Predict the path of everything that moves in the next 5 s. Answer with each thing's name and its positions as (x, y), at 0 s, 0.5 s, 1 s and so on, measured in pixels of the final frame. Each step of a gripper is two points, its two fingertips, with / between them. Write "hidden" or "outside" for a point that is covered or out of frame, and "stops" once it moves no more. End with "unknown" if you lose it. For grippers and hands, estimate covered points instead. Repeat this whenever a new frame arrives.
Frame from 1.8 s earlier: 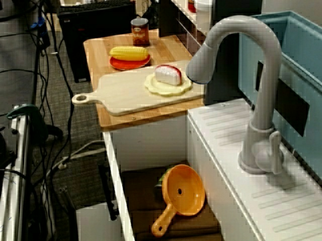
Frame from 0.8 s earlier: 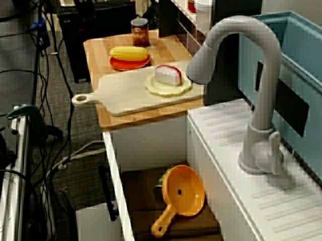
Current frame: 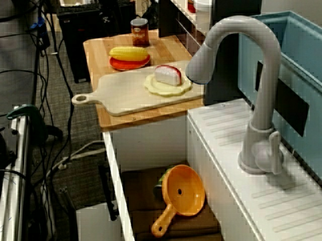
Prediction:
yellow toy corn cob: (129, 53) (129, 53) (129, 53) (129, 53) (129, 53) (129, 53) (129, 53) (129, 53) (129, 49) (126, 41) (118, 36)
black robot gripper: (110, 31)/(113, 20) (112, 28)/(114, 17) (119, 39)/(121, 27) (129, 48)/(130, 34) (130, 50)/(131, 36) (131, 53)/(132, 38) (132, 56)/(132, 42) (132, 59)/(132, 47) (133, 55)/(133, 45) (129, 46)/(129, 37) (122, 41)/(122, 32)

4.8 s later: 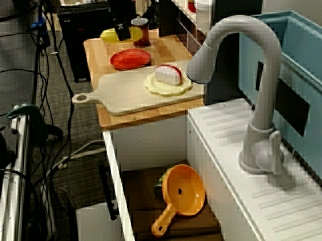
yellow toy corn cob: (121, 35) (114, 39) (106, 47) (100, 58) (107, 64) (106, 73) (103, 75) (108, 80) (112, 79) (115, 83) (116, 84)
black robot gripper: (125, 40)/(125, 31) (117, 44)/(118, 35) (109, 53)/(110, 43) (102, 64)/(103, 53) (109, 70)/(110, 59) (107, 80)/(109, 68) (104, 82)/(106, 70) (110, 87)/(112, 75) (114, 86)/(116, 74) (110, 89)/(113, 73) (108, 79)/(112, 64)

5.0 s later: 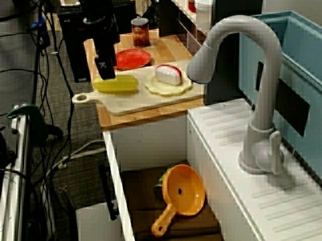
black robot gripper: (108, 79)/(112, 64) (113, 62)/(117, 48) (132, 55)/(136, 42) (147, 60)/(151, 46) (154, 65)/(160, 51) (158, 70)/(165, 56) (160, 76)/(167, 61) (163, 77)/(168, 63) (164, 79)/(168, 66) (164, 81)/(168, 70) (159, 75)/(162, 65)

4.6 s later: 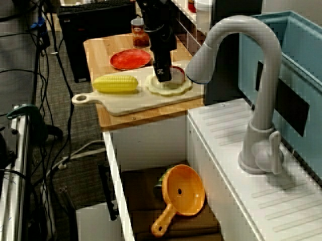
white and red toy sushi: (172, 75) (164, 68) (154, 58) (142, 45) (136, 42) (133, 42) (130, 42) (128, 47) (126, 52) (125, 58) (125, 58)
black robot gripper: (165, 81)/(169, 70) (157, 73)/(161, 63) (148, 63)/(151, 53) (136, 50)/(140, 41) (131, 46)/(134, 38) (128, 46)/(131, 38) (125, 47)/(129, 39) (123, 53)/(127, 44) (122, 56)/(126, 46) (124, 57)/(127, 44) (125, 52)/(128, 39)

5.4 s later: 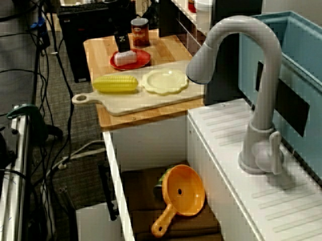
black robot gripper: (124, 52)/(128, 39) (120, 49)/(124, 36) (116, 49)/(120, 36) (115, 58)/(118, 44) (112, 69)/(116, 54) (108, 74)/(113, 59) (107, 77)/(113, 63) (110, 82)/(114, 67) (112, 86)/(116, 71) (113, 87)/(117, 75) (114, 89)/(117, 76)

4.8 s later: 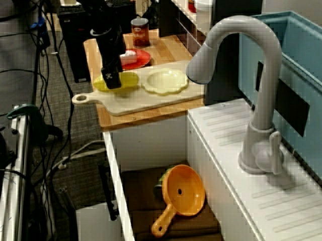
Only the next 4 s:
yellow toy corn cob: (116, 81) (116, 81) (116, 76) (122, 62) (136, 59) (147, 69) (152, 73) (154, 75) (154, 75)
black robot gripper: (114, 88)/(117, 76) (115, 89)/(117, 76) (115, 85)/(117, 72) (122, 70)/(124, 58) (137, 68)/(138, 56) (147, 77)/(149, 64) (152, 78)/(154, 65) (150, 77)/(152, 63) (144, 76)/(146, 60)

